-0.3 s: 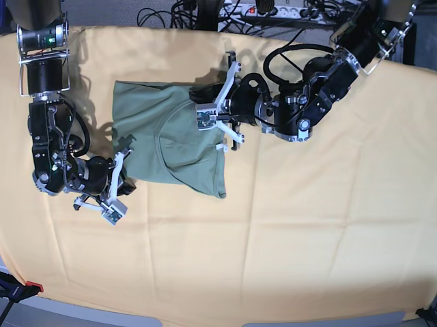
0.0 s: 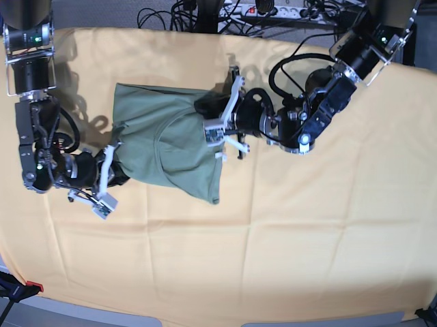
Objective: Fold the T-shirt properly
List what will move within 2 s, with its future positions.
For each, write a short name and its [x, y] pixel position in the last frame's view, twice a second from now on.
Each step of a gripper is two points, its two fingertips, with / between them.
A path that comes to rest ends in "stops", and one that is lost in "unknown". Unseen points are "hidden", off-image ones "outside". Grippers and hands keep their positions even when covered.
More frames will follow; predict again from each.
green T-shirt: [169, 139] [171, 144] [173, 149] [172, 141] [170, 131]
robot's left gripper: [203, 113]/[203, 113] [234, 206]/[234, 206] [230, 198]/[229, 198] [244, 163]/[244, 163] [253, 162]/[253, 162]
robot's right gripper: [133, 182]/[133, 182] [117, 139]/[116, 139] [104, 180]/[103, 180] [124, 157]/[123, 158] [130, 107]/[129, 107]

